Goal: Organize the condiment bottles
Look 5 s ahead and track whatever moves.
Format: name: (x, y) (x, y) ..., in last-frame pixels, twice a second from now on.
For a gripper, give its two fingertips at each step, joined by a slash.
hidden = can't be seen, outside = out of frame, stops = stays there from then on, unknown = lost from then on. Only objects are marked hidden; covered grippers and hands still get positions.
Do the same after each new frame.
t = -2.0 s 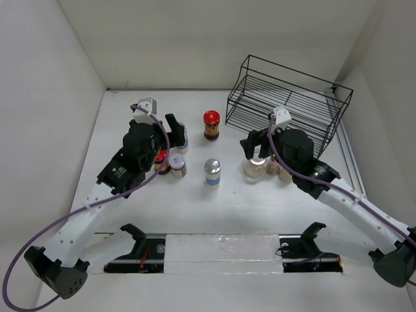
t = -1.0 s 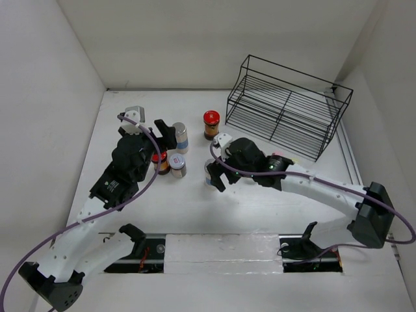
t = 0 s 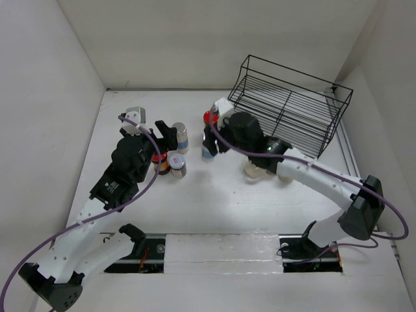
blue-label silver-lid shaker: (209, 147) (255, 22) (266, 48) (258, 61) (253, 70) stops
blue-label silver-lid shaker: (180, 138) (180, 138) (180, 138) (180, 138) (180, 138) (180, 138) (180, 138) (180, 138) (202, 114) (259, 50) (276, 54)
robot's left gripper: (152, 130)/(174, 128) (153, 130)/(175, 128) (155, 130)/(176, 128) (155, 130)/(177, 128) (155, 130)/(176, 128) (155, 130)/(177, 128) (139, 131)/(160, 125) (141, 131)/(162, 125) (142, 131)/(163, 126) (143, 131)/(164, 126) (146, 131)/(167, 127)
robot's right gripper: (204, 141)/(217, 132) (255, 11)/(273, 9) (265, 36)/(279, 37) (256, 47)/(270, 48) (249, 58)/(263, 58) (243, 55)/(264, 53) (184, 108)/(199, 96) (174, 136)/(188, 124) (175, 132)/(184, 123) (255, 33)/(272, 30) (276, 43)/(291, 43)

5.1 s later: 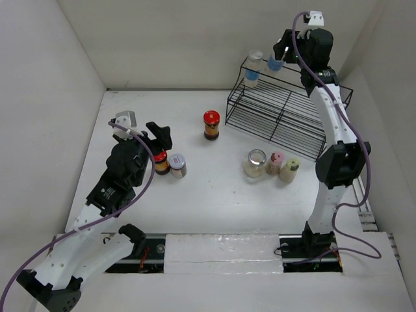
blue-label silver-lid shaker: (277, 59) (274, 68) (270, 73) stops
red-lid sauce jar: (211, 125) (211, 125) (211, 125) (211, 125) (211, 125) (211, 125) (213, 122) (240, 94) (296, 61) (295, 70) (291, 78)
robot's right gripper: (275, 45)/(290, 46) (272, 54)/(286, 55) (266, 62)/(281, 62) (267, 65)/(270, 65) (209, 123)/(226, 114) (202, 120)/(219, 112) (202, 121)/(215, 114) (228, 81)/(244, 76) (296, 36)/(315, 36) (292, 48)/(309, 49) (285, 63)/(301, 64)

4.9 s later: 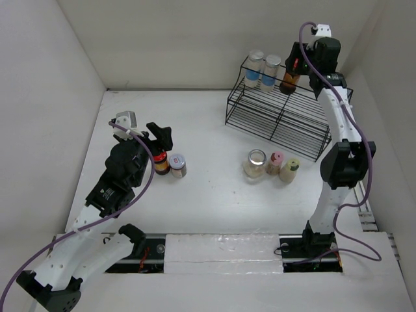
red-lid sauce jar: (159, 160) (159, 160) (159, 160) (159, 160) (159, 160) (162, 155) (176, 128) (262, 70) (322, 73) (319, 74) (311, 79)
robot's left gripper: (148, 131)/(169, 127) (148, 131)/(168, 127) (147, 131)/(168, 127) (134, 134)/(153, 125) (116, 137)/(134, 125) (117, 136)/(135, 125) (118, 136)/(136, 125) (124, 135)/(143, 125) (128, 134)/(148, 124) stops
robot's right gripper: (287, 60)/(303, 61) (283, 69)/(298, 70) (285, 55)/(305, 55) (195, 118)/(206, 104) (159, 167)/(165, 148) (152, 165)/(158, 148) (153, 155)/(160, 143) (266, 47)/(284, 44) (318, 59)/(337, 63) (315, 61)/(333, 65) (304, 69)/(320, 71)

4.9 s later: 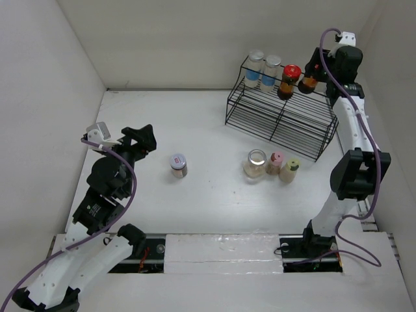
red-lid sauce jar: (312, 77) (307, 89) stops
wide clear glass jar: (255, 164) (255, 164) (255, 164) (255, 164) (255, 164) (255, 164) (254, 164) (251, 161) (250, 163) (235, 114) (243, 86)
robot's left gripper: (131, 133)/(150, 124) (131, 133)/(150, 125) (131, 133)/(150, 124) (132, 133)/(151, 125) (135, 133)/(156, 126) (137, 133)/(158, 126) stops
robot's right gripper: (307, 66)/(324, 68) (301, 79)/(317, 81) (302, 74)/(322, 77) (287, 81)/(289, 81) (252, 155)/(273, 153) (245, 168)/(266, 164) (245, 164)/(266, 160) (242, 155)/(261, 151) (243, 157)/(260, 153) (230, 110)/(249, 107) (236, 77)/(254, 75)

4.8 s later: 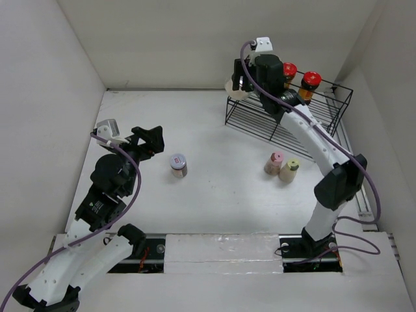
wide clear glass jar: (239, 86) (249, 87) stops
small white-lid jar: (178, 166) (178, 166) (178, 166) (178, 166) (178, 166) (178, 166) (183, 164) (241, 126) (277, 100) (273, 98) (272, 99)
robot's left gripper: (139, 133)/(161, 126) (140, 133)/(162, 126) (140, 133)/(162, 126) (140, 133)/(162, 126) (138, 133)/(160, 126) (139, 133)/(161, 126) (140, 133)/(162, 126) (165, 130)/(187, 133) (178, 134)/(199, 141) (186, 136)/(206, 147) (183, 135)/(204, 145)
robot's right gripper: (234, 76)/(252, 74) (243, 79)/(261, 77) (243, 82)/(260, 79) (243, 76)/(265, 73) (190, 151)/(203, 137) (179, 177)/(190, 161) (178, 169)/(187, 158) (251, 91)/(267, 88) (269, 100)/(283, 100) (265, 100)/(280, 100) (268, 88)/(291, 88)

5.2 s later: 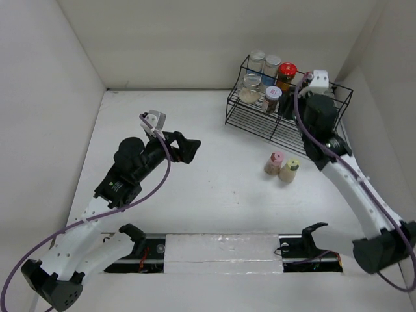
pink-cap spice bottle: (274, 163) (274, 163) (274, 163) (274, 120) (299, 96) (296, 100) (293, 103) stops
yellow-cap spice bottle: (289, 171) (289, 171) (289, 171) (289, 171) (289, 171) (289, 171) (289, 171) (289, 171) (289, 171) (289, 171) (296, 134)
robot's right gripper: (281, 96)/(291, 97) (272, 150)/(293, 152) (267, 157)/(284, 157) (274, 117)/(287, 118) (300, 90)/(313, 93) (294, 98)/(306, 100) (289, 101)/(307, 103) (297, 102)/(319, 107) (286, 160)/(308, 166) (286, 166)/(299, 170) (296, 129)/(309, 133)

